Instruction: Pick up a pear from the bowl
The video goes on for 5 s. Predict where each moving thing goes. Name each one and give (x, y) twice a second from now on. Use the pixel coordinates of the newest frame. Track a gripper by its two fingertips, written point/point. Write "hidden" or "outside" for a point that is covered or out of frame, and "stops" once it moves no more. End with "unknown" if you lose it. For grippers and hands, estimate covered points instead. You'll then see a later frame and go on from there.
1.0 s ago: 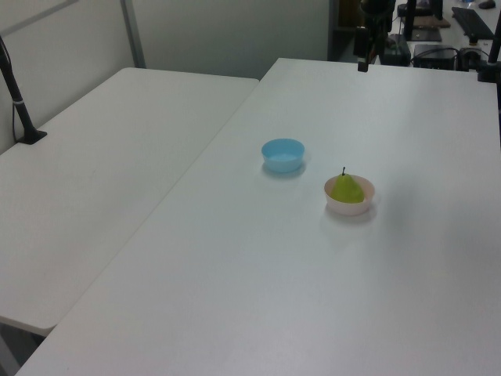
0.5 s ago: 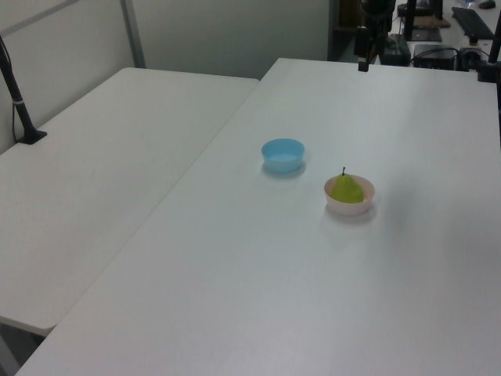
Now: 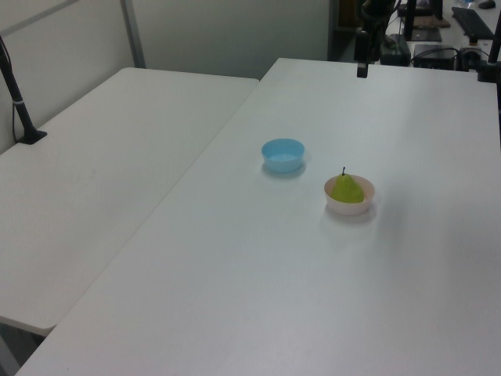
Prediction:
green pear: (347, 192) (347, 192) (347, 192) (347, 192) (347, 192) (347, 192) (345, 191) (342, 182) (346, 143) (358, 103) (363, 113)
gripper: (373, 62)/(362, 77) (365, 85)/(359, 102) (366, 124)/(362, 143) (359, 156)/(356, 176) (356, 175)/(354, 196) (353, 183)/(351, 204) (354, 188)/(352, 205) (350, 181)/(348, 197) (355, 140)/(353, 155) (366, 100)/(362, 112) (371, 108)/(367, 119)

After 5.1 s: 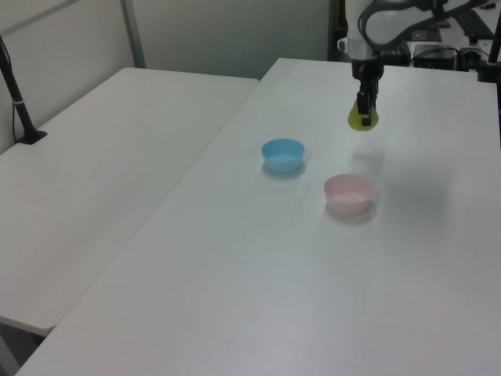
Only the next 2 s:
green pear: (363, 115) (367, 127) (370, 136) stops
gripper: (372, 114)/(367, 125) (375, 128)/(371, 139) (376, 125)/(370, 139) (371, 88)/(363, 103) (366, 77)/(353, 93)

